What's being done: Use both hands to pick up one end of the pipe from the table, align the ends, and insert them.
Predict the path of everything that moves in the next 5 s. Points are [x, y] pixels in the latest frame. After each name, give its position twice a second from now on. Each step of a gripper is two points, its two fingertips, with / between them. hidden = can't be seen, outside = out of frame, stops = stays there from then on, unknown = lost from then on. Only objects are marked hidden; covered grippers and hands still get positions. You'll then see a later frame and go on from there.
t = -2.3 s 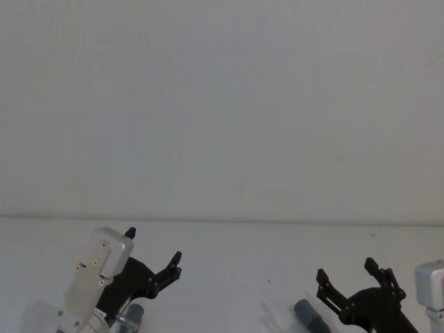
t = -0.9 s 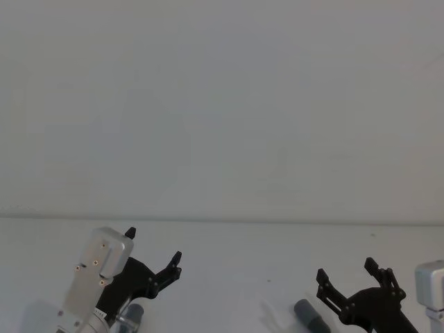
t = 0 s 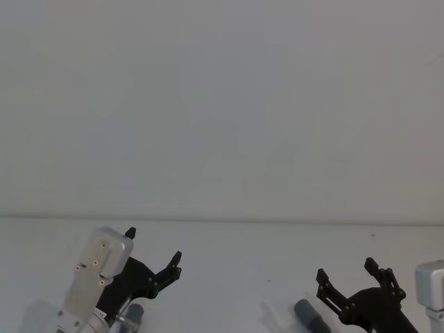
robot's left gripper: [136, 231]/[179, 255] [136, 231]/[179, 255] [130, 238]/[173, 261] [116, 268]/[160, 290] [103, 298]/[149, 317] [99, 311]/[147, 326] [100, 321]/outside [100, 312]/[150, 324] [98, 318]/[148, 324] [92, 314]/[142, 323] [93, 312]/[143, 322]

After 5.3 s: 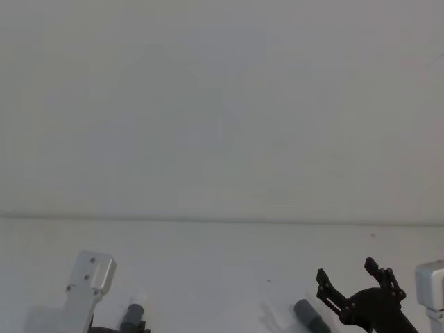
robot's left gripper: [93, 316]/[142, 325] [98, 311]/[145, 324] [103, 314]/[149, 327] [104, 317]/[150, 329] [108, 318]/[148, 328] [118, 321]/[136, 326] stops
robot's right gripper: [318, 272]/[365, 259] [318, 272]/[365, 259] [318, 272]/[365, 259] [318, 272]/[365, 259] [318, 272]/[365, 259] [318, 272]/[365, 259] [318, 272]/[365, 259] [316, 276]/[362, 262] [315, 288]/[357, 269] [315, 300]/[356, 280] [312, 310]/[353, 291]

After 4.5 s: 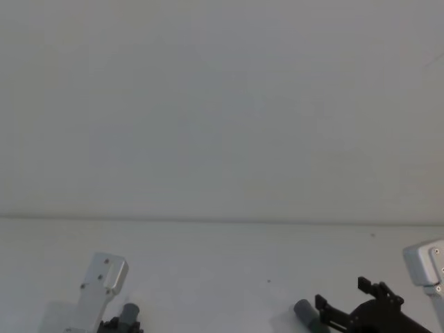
robot's right gripper: [315, 300]/[356, 280] [312, 310]/[353, 291] [313, 322]/[354, 303] [308, 330]/[349, 311] outside/[345, 316] outside/[346, 319] outside/[346, 319] outside/[341, 320] [318, 330]/[332, 324] [323, 329]/[328, 326] [324, 329]/[328, 327]

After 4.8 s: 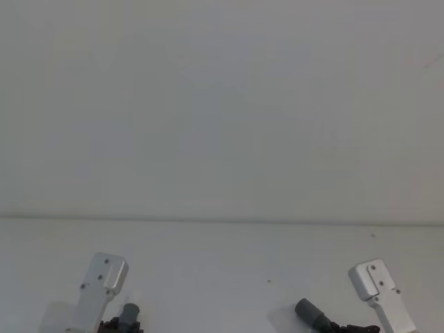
grey pipe with white connector: [128, 317] [128, 317] [130, 314] [145, 294] [160, 277] [175, 273] [185, 280] [185, 284] [182, 292] [180, 301] [180, 307]
robot's left gripper: [120, 322]/[135, 326] [120, 322]/[135, 326] [122, 318]/[138, 323] [137, 298]/[152, 305] [155, 270]/[169, 280] [174, 268]/[185, 282] [183, 274]/[192, 290] [185, 278]/[193, 295] [180, 284]/[187, 301] [175, 293]/[183, 310] [178, 299]/[185, 317]

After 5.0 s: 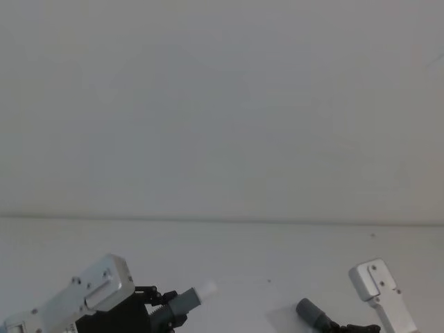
grey pipe with white connector: [180, 307] [181, 305] [184, 303] [189, 303] [193, 313] [198, 323] [200, 327] [204, 328] [209, 329] stops
grey pipe with plain socket: [316, 318] [313, 304] [305, 298] [294, 311] [291, 313] [287, 316] [285, 323] [283, 325] stops
robot's left gripper: [178, 299]/[185, 317] [179, 298]/[186, 316] [182, 296]/[189, 314] [188, 296]/[193, 315] [193, 303]/[198, 323] [195, 317]/outside [196, 321]/outside [201, 322]/outside [205, 323]/outside [208, 323]/outside [209, 322]/outside
robot's right gripper: [324, 328]/[328, 326] [321, 314]/[325, 312] [316, 309]/[319, 307] [307, 322]/[309, 319] [304, 328]/[306, 323] [304, 327]/[306, 323] outside/[305, 331] stops

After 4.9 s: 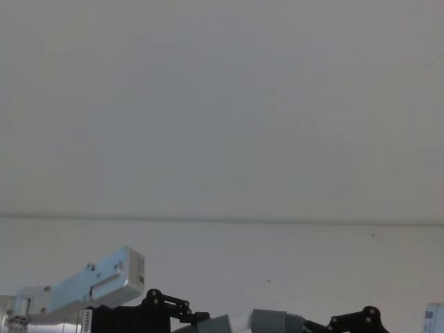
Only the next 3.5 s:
grey pipe with plain socket: [281, 323] [278, 323] [279, 325] [277, 325] [274, 327] [269, 329] stops
robot's left gripper: [209, 322]/outside [208, 323]/outside [207, 325]/outside [206, 331]/outside stops
robot's right gripper: outside/[303, 330] outside/[300, 332] outside/[300, 331] outside/[301, 330] outside/[298, 332] outside outside outside

